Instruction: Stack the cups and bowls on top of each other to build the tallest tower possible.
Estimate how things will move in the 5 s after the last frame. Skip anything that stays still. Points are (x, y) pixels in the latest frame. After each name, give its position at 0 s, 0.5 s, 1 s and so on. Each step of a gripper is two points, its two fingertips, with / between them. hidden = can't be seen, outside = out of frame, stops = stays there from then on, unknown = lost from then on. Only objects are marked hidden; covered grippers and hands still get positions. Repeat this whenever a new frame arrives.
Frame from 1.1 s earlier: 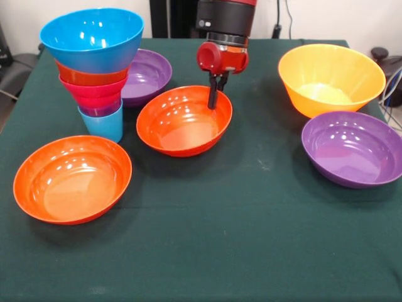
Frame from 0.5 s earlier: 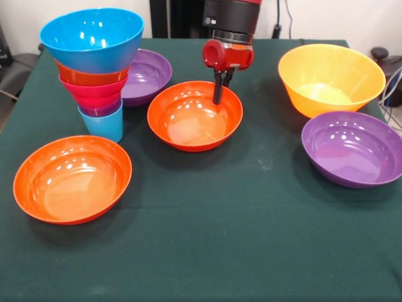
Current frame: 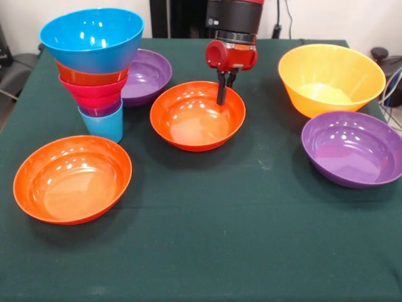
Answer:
orange shallow bowl: (198, 116) (207, 113) (216, 95) (222, 74) (223, 47) (219, 25) (223, 9) (228, 3) hidden hidden hidden
gripper: (226, 104)/(226, 104) (233, 102)/(233, 102) (249, 85)/(249, 85) (256, 63)/(256, 63) (262, 36)/(262, 36) (258, 12)/(258, 12) outside outside outside outside outside

